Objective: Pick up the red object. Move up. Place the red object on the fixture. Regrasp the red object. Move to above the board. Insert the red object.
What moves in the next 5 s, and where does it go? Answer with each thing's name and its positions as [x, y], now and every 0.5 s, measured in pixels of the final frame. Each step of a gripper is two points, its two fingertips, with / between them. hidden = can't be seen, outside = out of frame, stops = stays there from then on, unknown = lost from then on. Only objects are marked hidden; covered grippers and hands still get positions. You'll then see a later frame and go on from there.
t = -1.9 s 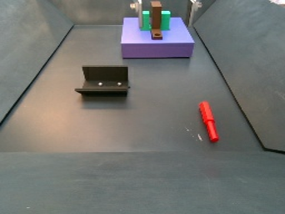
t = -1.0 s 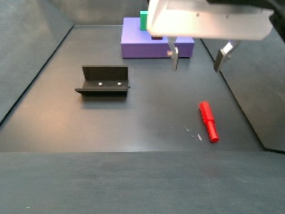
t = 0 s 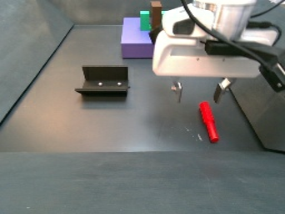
red stepped peg: [208, 121] [208, 121] [208, 121] [208, 121] [208, 121] [209, 121] [209, 121] [209, 121] [203, 124] [204, 125] [205, 127]
gripper: [177, 99]/[213, 100] [181, 106]/[216, 107] [186, 106]/[222, 108] [184, 106]/[220, 108] [183, 106]/[219, 107] [173, 104]/[207, 106] [177, 111]/[212, 113] [177, 110]/[212, 112] [184, 110]/[206, 111] [190, 111]/[205, 111] [189, 114]/[205, 114]

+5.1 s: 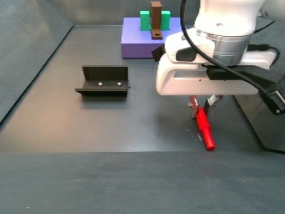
red stepped peg: [205, 128] [210, 123] [209, 112] [193, 103] [174, 91] [155, 73] [140, 58] [128, 50] [117, 47] [109, 53] [103, 70]
gripper: [190, 114]/[205, 114] [193, 115]/[209, 115] [197, 99]/[214, 99] [178, 90]/[195, 90] [161, 77]/[178, 78] [146, 56]/[163, 58] [132, 42]/[148, 44] [122, 33]/[138, 35] [110, 30]/[126, 32] [102, 39]/[117, 40] [95, 54]/[109, 56]

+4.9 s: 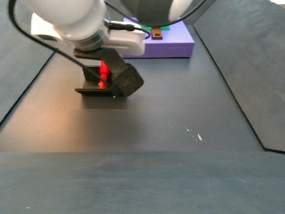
red stepped peg: [104, 70] [101, 69] stops
gripper: [97, 54]/[111, 56] [90, 54]/[104, 55] [90, 54]/[104, 55] [80, 52]/[112, 53] [69, 41]/[103, 40] [60, 42]/[95, 41] [55, 43]/[91, 43] [59, 42]/[96, 44] [66, 36]/[102, 41] [71, 44]/[105, 47] [74, 58]/[107, 58]

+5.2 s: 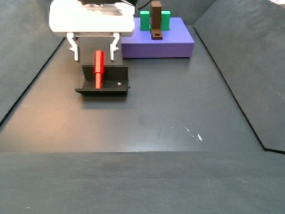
red stepped peg: [99, 69] [100, 69] [100, 68] [99, 67] [98, 63] [91, 39] [80, 4] hidden hidden hidden hidden
gripper: [77, 60]/[110, 60] [83, 63]/[115, 63] [91, 63]/[106, 63] [91, 61]/[105, 61] [91, 60]/[105, 60] [83, 39]/[99, 39] outside outside outside outside outside

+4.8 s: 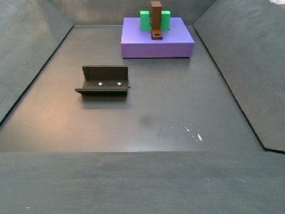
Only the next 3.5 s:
red stepped peg: hidden hidden [150, 2] [155, 8] [158, 14] [159, 21] [158, 26] [156, 32]
gripper: outside outside outside outside [151, 8]/[163, 10] [152, 11]/[164, 13] [151, 19]/[162, 21] [149, 25]/[160, 27]

